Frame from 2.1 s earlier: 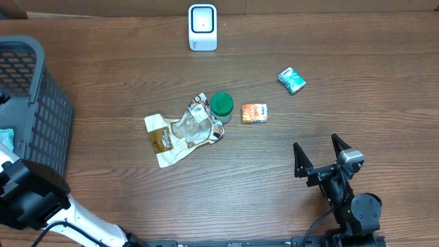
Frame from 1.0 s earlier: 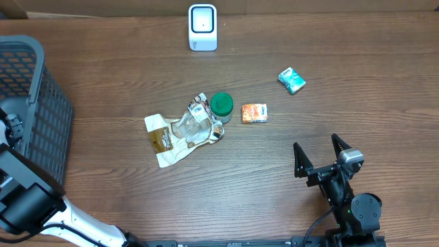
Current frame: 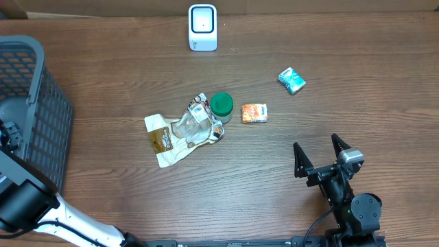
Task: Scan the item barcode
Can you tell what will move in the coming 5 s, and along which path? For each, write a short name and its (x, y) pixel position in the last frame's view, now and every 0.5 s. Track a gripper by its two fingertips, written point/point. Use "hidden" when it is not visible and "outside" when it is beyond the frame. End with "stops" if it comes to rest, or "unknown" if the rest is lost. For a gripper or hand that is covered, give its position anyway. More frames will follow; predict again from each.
teal soft wipes pouch: hidden hidden hidden hidden (22, 128) (24, 125) (23, 124) (22, 123) hidden (172, 46) (263, 74)
robot's left gripper: outside/(19, 144) outside/(11, 153) (2, 159)/(4, 158) (8, 152)/(8, 152) (11, 96)/(12, 96) (0, 118)/(29, 107) (22, 132)/(26, 130) (18, 126)/(18, 125) outside (194, 54)/(194, 54) (253, 74)/(253, 75)

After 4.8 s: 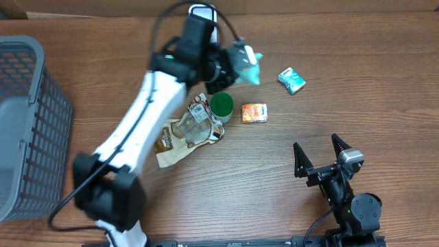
teal soft wipes pouch: (247, 68) (282, 82) (288, 89) (288, 100) (288, 111) (287, 120) stops
robot's left gripper: (234, 70)/(235, 71) (269, 80)/(269, 80) (276, 87)/(276, 87) (286, 99)/(286, 99) (276, 111)/(276, 112) (285, 91)/(278, 122) (250, 48)/(276, 73) (139, 61)/(180, 65) (104, 76)/(144, 67) stops
robot's right gripper: (298, 145)/(332, 136) (298, 145)/(331, 136) (298, 145)/(331, 136) (298, 145)/(332, 136) (298, 145)/(331, 136) (298, 145)/(332, 136) (298, 145)/(331, 136) (298, 145)/(332, 136) (286, 154)/(317, 136) (286, 153)/(315, 135) (273, 120)/(300, 118)

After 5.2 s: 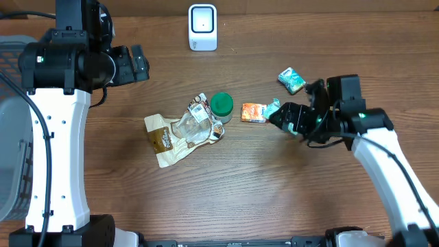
teal soft wipes pouch: (285, 117) (285, 117) (285, 117) (279, 115) (276, 108) (258, 99) (239, 90) (232, 80) (226, 70) (222, 52) (219, 30)
small orange tissue pack: (254, 113) (254, 113) (254, 113) (247, 113) (244, 117) stops
robot's left gripper: (104, 77)/(144, 67) (104, 77)/(144, 67) (104, 77)/(144, 67) (104, 77)/(144, 67) (104, 77)/(144, 67) (104, 77)/(144, 67) (104, 77)/(144, 67) (84, 79)/(126, 75) (61, 79)/(105, 74) stops
robot's right gripper: (273, 120)/(297, 128) (290, 111)/(307, 130) (290, 111)/(301, 125) (287, 118)/(288, 119) (287, 109)/(287, 109) (263, 94)/(263, 94) (252, 91)/(252, 91) (245, 89)/(245, 89) (235, 81)/(235, 81) (242, 7)/(242, 7) outside

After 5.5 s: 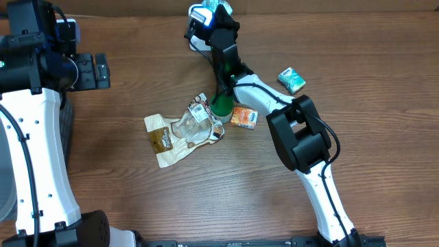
teal soft wipes pouch: (216, 8) (215, 6) (245, 11) (301, 16) (339, 75) (353, 106) (353, 112) stops
robot's right gripper: (221, 9)/(221, 9) (219, 8)/(220, 8) (224, 3)/(224, 3) (327, 26)/(327, 26) (373, 95)/(373, 95) (358, 112)/(369, 121) (349, 72)/(361, 81) (295, 63)/(306, 68) (294, 77)/(303, 83) (292, 83)/(300, 88) (293, 87)/(293, 87)

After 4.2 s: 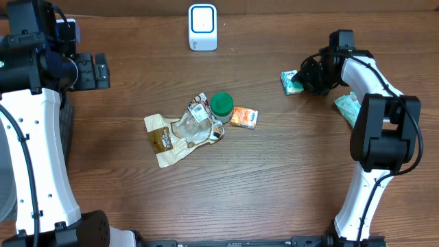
small teal tissue pack: (292, 82) (289, 86) (283, 87) (274, 65) (272, 54) (257, 58) hidden hidden hidden hidden hidden
robot's right gripper: (294, 81)/(301, 86) (293, 84)/(296, 87) (287, 86)/(288, 86) (275, 62)/(275, 62) (276, 59)/(276, 59) (266, 61)/(266, 61) (233, 31)/(233, 31) outside (211, 10)/(211, 10) (209, 19)/(210, 19) (210, 31)/(210, 31)

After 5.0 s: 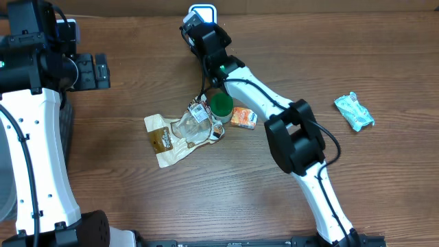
small teal tissue pack: hidden (241, 19) (287, 63) (326, 99) (324, 99) hidden hidden hidden hidden (324, 99) (324, 99)
small orange tissue pack: (244, 117) (244, 117) (244, 117) (244, 117) (244, 117) (244, 117) (245, 118) (245, 120) (250, 110) (258, 80) (256, 63)
robot's right gripper: (210, 31)/(210, 31) (259, 32)/(260, 32) (320, 82)/(320, 82) (328, 95)/(338, 101) (292, 78)/(317, 87) (245, 106)/(262, 96) (249, 113)/(261, 105) (253, 115)/(253, 115) (257, 114)/(257, 113) (263, 82)/(263, 82) (264, 66)/(264, 66)

